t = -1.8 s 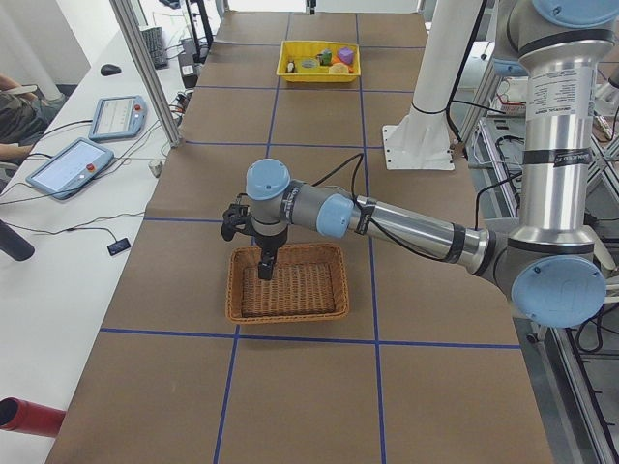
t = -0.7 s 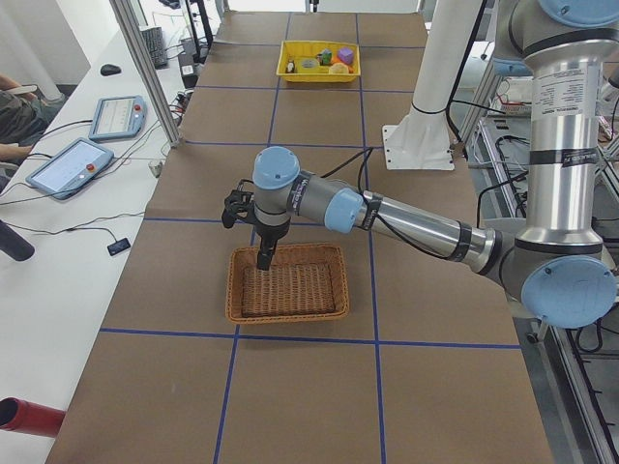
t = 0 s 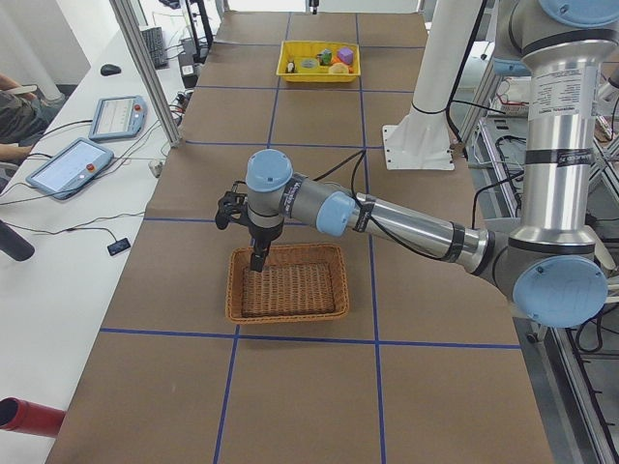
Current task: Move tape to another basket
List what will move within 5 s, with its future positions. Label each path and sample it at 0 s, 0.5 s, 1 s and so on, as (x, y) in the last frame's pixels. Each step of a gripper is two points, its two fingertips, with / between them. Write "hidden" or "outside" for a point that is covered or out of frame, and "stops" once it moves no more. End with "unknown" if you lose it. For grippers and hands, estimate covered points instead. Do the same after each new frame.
robot's left gripper: (259, 268)/(269, 238) (259, 271)/(268, 241) (259, 270)/(268, 241) (259, 270)/(268, 240) (259, 270)/(267, 240) (258, 269)/(267, 239) (258, 268)/(266, 238) (258, 268)/(267, 238) (258, 268)/(266, 238) (256, 261)/(264, 231) (250, 229)/(253, 199)
robot's right gripper: (312, 19)/(308, 12) (312, 23)/(307, 16) (313, 42)/(304, 35) (307, 56)/(298, 48) (305, 64)/(296, 57) (304, 69)/(297, 62) (303, 69)/(301, 67) (303, 68)/(302, 67) (300, 65)/(299, 64) (305, 68)/(304, 68) (313, 79)/(312, 79)

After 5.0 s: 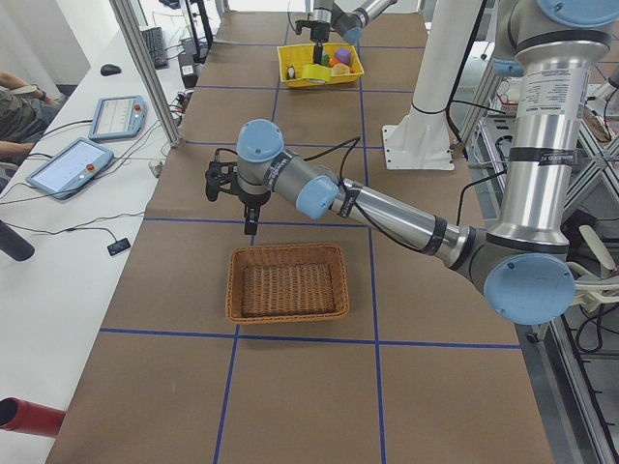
yellow tape roll: (315, 73) (321, 79) (326, 84) (329, 85) (331, 83) (333, 81) (332, 81) (331, 80) (332, 81) stops
robot's left gripper: (250, 228)/(253, 197) (259, 177)/(257, 148) (281, 143)/(277, 114) (304, 118)/(299, 91) (320, 101)/(313, 76) (328, 93)/(321, 69) (332, 89)/(324, 65) (332, 86)/(325, 64) (332, 84)/(325, 65) (332, 80)/(327, 67) (332, 76)/(330, 71)
robot's right gripper: (313, 79)/(313, 80) (321, 92)/(321, 93) (326, 95)/(326, 97) (327, 93)/(327, 96) (329, 95)/(329, 99) (331, 93)/(331, 98) (329, 94)/(330, 99) (330, 93)/(331, 98) (331, 95)/(332, 100) (332, 97)/(334, 101) (331, 92)/(334, 105)

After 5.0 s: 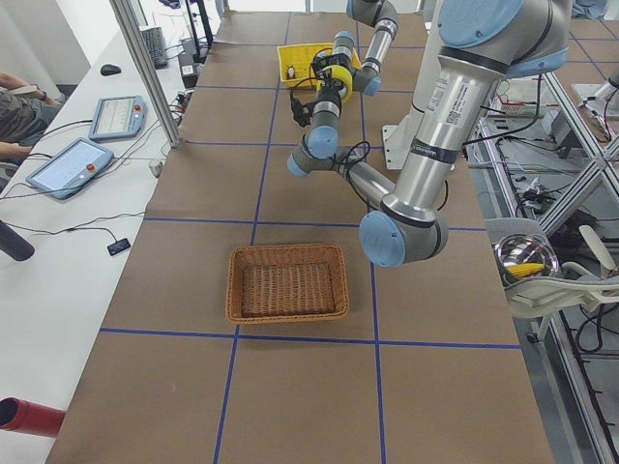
yellow tape roll: (335, 84) (326, 97) (316, 110) (300, 134) (281, 161) (263, 190) (249, 219) (244, 243) (240, 265) (245, 281) (264, 285)
robot's left gripper: (332, 76)/(330, 71) (332, 80)/(330, 74) (316, 99)/(315, 94) (299, 128)/(298, 122) (284, 153)/(284, 147) (266, 179)/(266, 173) (251, 205)/(251, 198) (241, 232)/(241, 225) (235, 254)/(235, 247) (243, 268)/(243, 261) (262, 270)/(261, 263)
robot's right gripper: (331, 91)/(335, 105) (329, 85)/(335, 105) (323, 85)/(324, 104) (303, 75)/(302, 89) (294, 57)/(292, 67) (288, 49)/(287, 55) (282, 48)/(282, 50) (280, 47)/(279, 44) (284, 46)/(281, 39) (292, 48)/(287, 40) (297, 52)/(292, 43)

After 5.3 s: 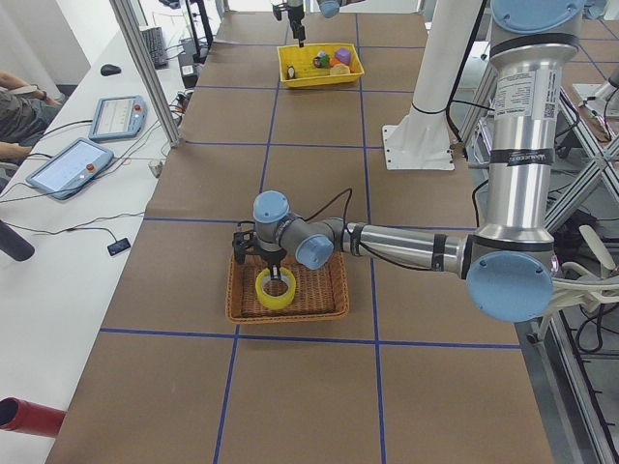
robot's left gripper: (274, 276)/(274, 270) (279, 279)/(279, 273) (279, 278)/(279, 272) (278, 280)/(277, 257) (272, 271)/(276, 245) (267, 281)/(277, 255) (261, 298)/(270, 269) (259, 307)/(265, 276) (264, 299)/(269, 267) (267, 303)/(269, 272) (265, 309)/(267, 278)
robot's right gripper: (299, 52)/(293, 44) (299, 52)/(294, 44) (300, 51)/(295, 43) (303, 44)/(299, 36) (311, 30)/(308, 21) (313, 18)/(311, 10) (306, 18)/(305, 10) stops

